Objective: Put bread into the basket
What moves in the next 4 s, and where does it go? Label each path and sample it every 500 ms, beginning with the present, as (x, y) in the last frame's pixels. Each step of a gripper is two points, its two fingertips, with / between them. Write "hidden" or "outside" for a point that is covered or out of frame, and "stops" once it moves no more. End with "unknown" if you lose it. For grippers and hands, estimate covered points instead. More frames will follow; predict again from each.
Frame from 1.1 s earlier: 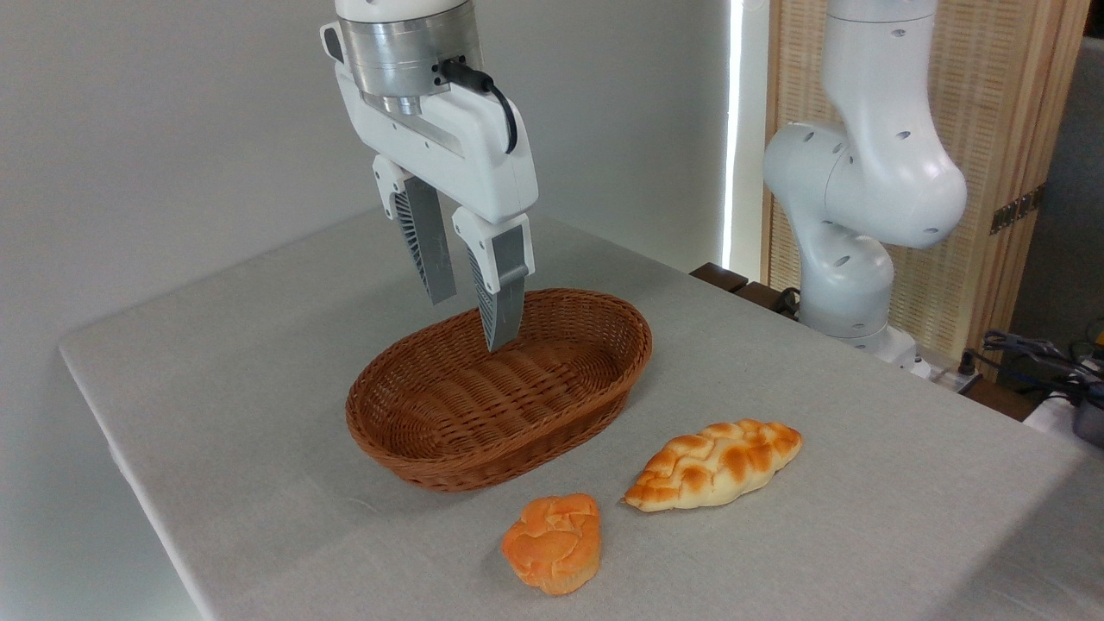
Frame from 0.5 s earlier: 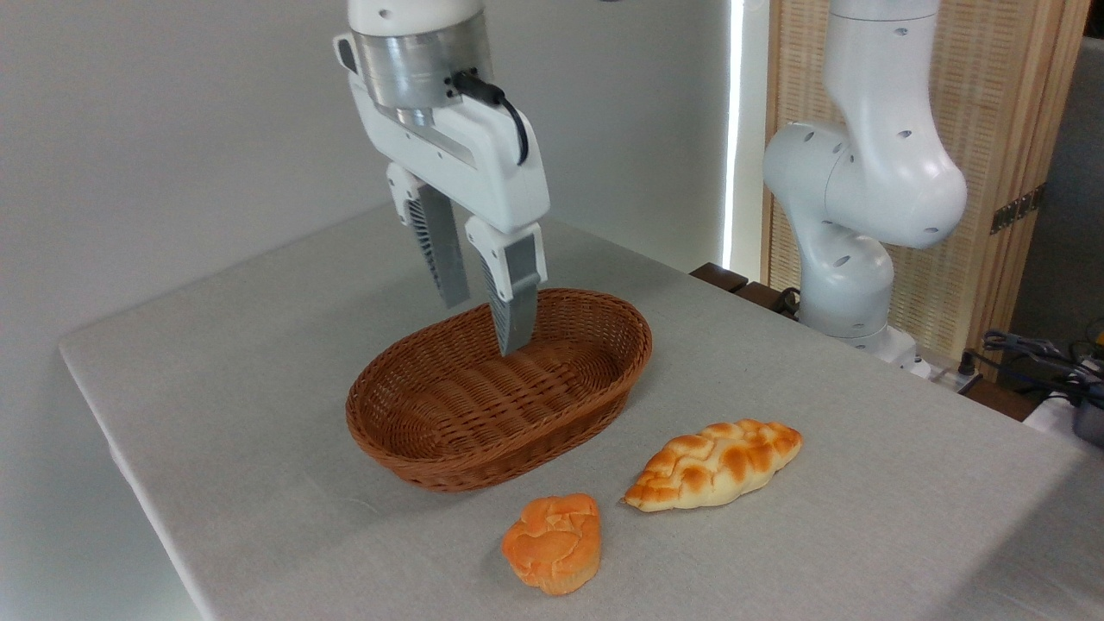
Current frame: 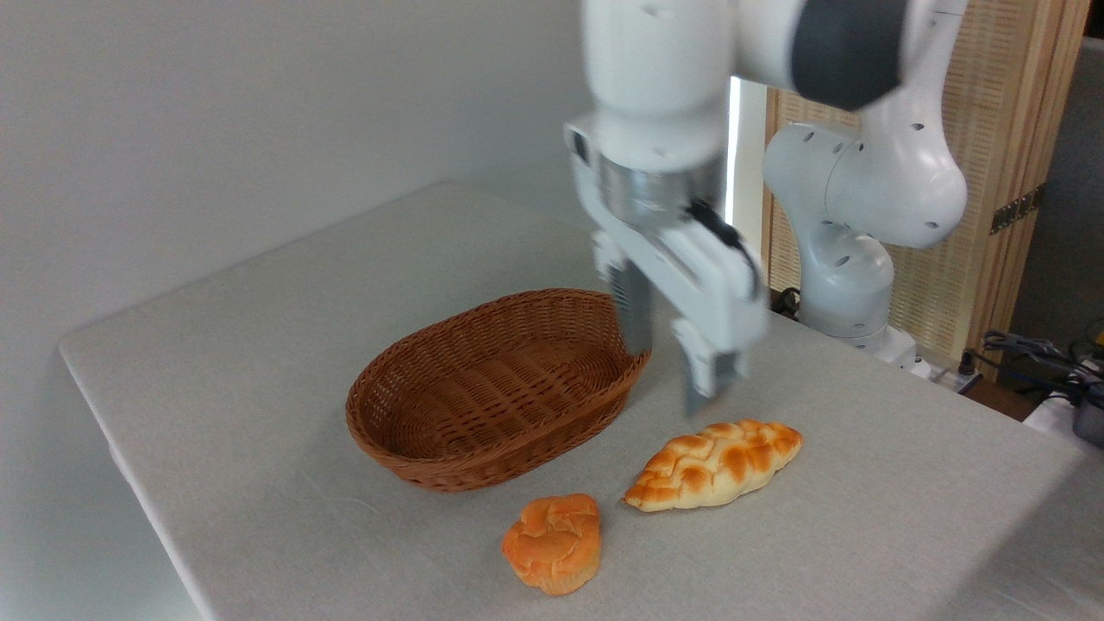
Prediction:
long braided bread: (714, 466) (714, 466) (714, 467) (712, 466) (683, 412) (531, 394) (440, 390) (440, 400) (440, 400)
robot gripper: (637, 352)/(700, 412) (693, 416)/(743, 480) (695, 428)/(742, 490) (697, 442)/(733, 483) (668, 383)/(702, 423) (517, 368)/(544, 398) (421, 353)/(451, 385) (413, 308)/(460, 354) (411, 255)/(466, 302)

